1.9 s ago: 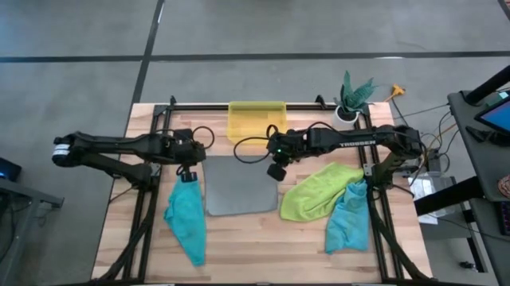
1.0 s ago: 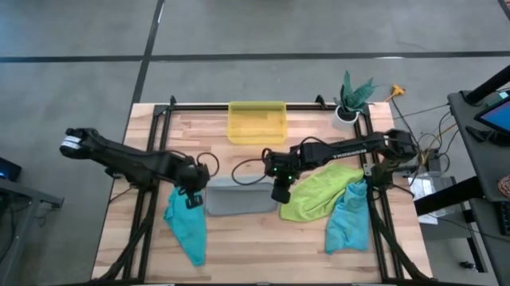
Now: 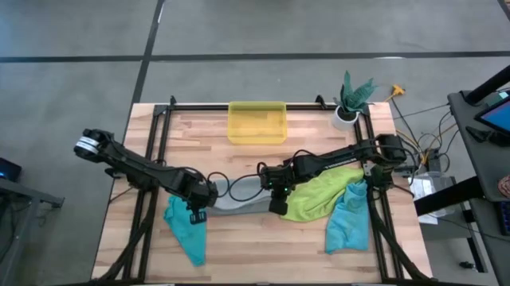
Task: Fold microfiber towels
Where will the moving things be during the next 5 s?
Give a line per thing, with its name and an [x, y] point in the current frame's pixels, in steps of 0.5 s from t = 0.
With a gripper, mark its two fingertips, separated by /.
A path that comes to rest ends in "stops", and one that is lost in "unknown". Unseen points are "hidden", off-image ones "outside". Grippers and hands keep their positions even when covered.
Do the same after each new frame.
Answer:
robot's left gripper: [204, 205]/[204, 205] [205, 208]/[205, 208] [203, 210]/[203, 210] [205, 211]/[205, 211] [205, 211]/[205, 213] [202, 205]/[202, 212] [204, 195]/[205, 202] [219, 188]/[220, 195] [223, 190]/[223, 197] [216, 185]/[216, 191] [210, 178]/[212, 185]
robot's right gripper: [273, 198]/[273, 198] [274, 199]/[274, 199] [273, 199]/[273, 199] [272, 201]/[273, 201] [273, 204]/[273, 204] [272, 204]/[273, 202] [268, 202]/[270, 193] [267, 186]/[269, 179] [264, 194]/[267, 187] [267, 188]/[269, 182] [264, 177]/[267, 170]

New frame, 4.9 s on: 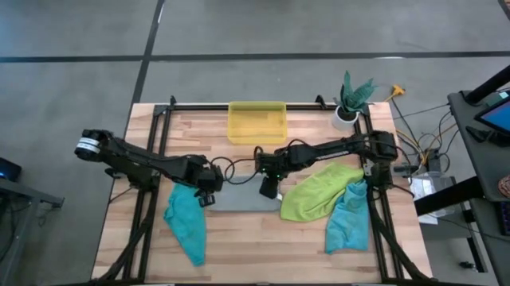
robot's left gripper: [210, 180]/[211, 186] [220, 175]/[222, 182] [221, 152]/[225, 158] [223, 153]/[227, 159] [227, 156]/[231, 161] [229, 163]/[233, 167] stops
robot's right gripper: [265, 181]/[267, 175] [267, 173]/[270, 167] [271, 170]/[275, 166] [276, 174]/[280, 170] [277, 176]/[280, 172] [274, 180]/[278, 176] [276, 182]/[278, 179] [276, 183]/[278, 181] [277, 186]/[278, 184] [276, 184]/[276, 184] [272, 179]/[272, 179]

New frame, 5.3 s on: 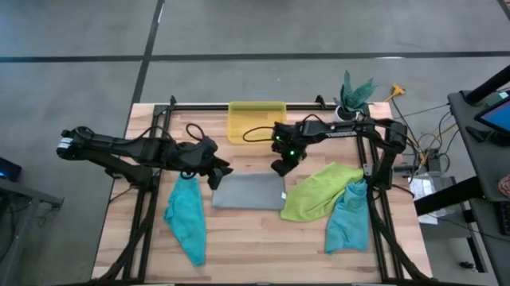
gray microfiber towel: [249, 191] [254, 184] [249, 184] [240, 183] [235, 185] [234, 185] [234, 184] [233, 182] [234, 181] [233, 184] [231, 189]
robot's left gripper: [230, 165]/[233, 169] [233, 158]/[235, 164] [227, 152]/[229, 158] [223, 150]/[224, 156] [219, 150]/[219, 156] stops
robot's right gripper: [281, 177]/[281, 177] [279, 170]/[279, 170] [263, 166]/[263, 166] [246, 170]/[246, 170] [217, 174]/[217, 174] [220, 179]/[220, 179] [226, 173]/[226, 173] [233, 171]/[233, 171] [237, 163]/[237, 163] [230, 167]/[230, 167] [226, 180]/[226, 180]

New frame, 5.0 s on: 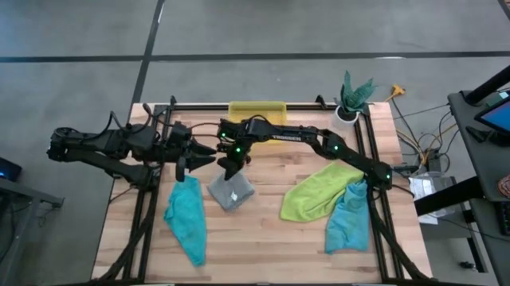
robot's left gripper: [217, 152]/[217, 158] [217, 152]/[217, 158] [217, 152]/[217, 158] [217, 152]/[217, 157] [217, 153]/[217, 158] [214, 153]/[214, 159] [206, 150]/[205, 156] [200, 147]/[200, 153] stops
robot's right gripper: [226, 180]/[226, 180] [233, 172]/[233, 172] [234, 174]/[234, 174] [225, 183]/[225, 183] [218, 185]/[219, 185] [220, 181]/[223, 178] [240, 191]/[243, 185] [216, 195]/[220, 190] [213, 206]/[218, 197] [216, 209]/[219, 199] [219, 207]/[222, 197]

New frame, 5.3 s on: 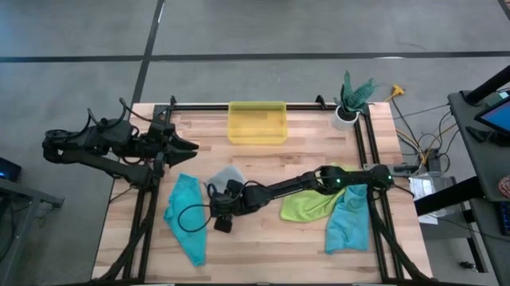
robot's right gripper: [218, 211]/[221, 201] [222, 209]/[224, 202] [219, 207]/[219, 205] [219, 209]/[219, 208] [219, 214]/[219, 212] [215, 217]/[216, 215] [219, 215]/[219, 215] [221, 207]/[221, 207] [237, 201]/[237, 201] [240, 212]/[240, 212] [239, 205]/[239, 205]

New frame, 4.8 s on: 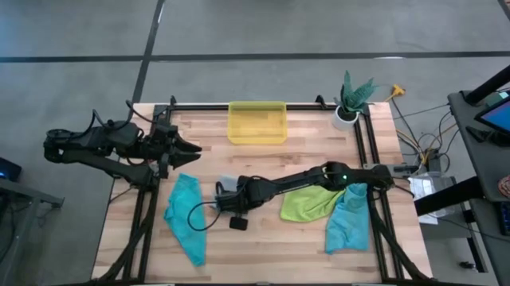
robot's left gripper: [203, 150]/[202, 155] [203, 150]/[203, 155] [204, 150]/[204, 156] [203, 149]/[203, 154] [208, 151]/[208, 156] [217, 156]/[218, 161] [217, 156]/[218, 160] [218, 157]/[219, 160] [221, 160]/[221, 163] [224, 161]/[224, 164] [227, 160]/[227, 163]
robot's right gripper: [237, 204]/[237, 204] [245, 215]/[245, 213] [236, 210]/[238, 202] [234, 194]/[238, 186] [234, 184]/[238, 176] [239, 191]/[241, 184] [235, 187]/[237, 179] [237, 187]/[239, 180] [237, 190]/[240, 184] [237, 191]/[239, 187] [238, 192]/[240, 189]

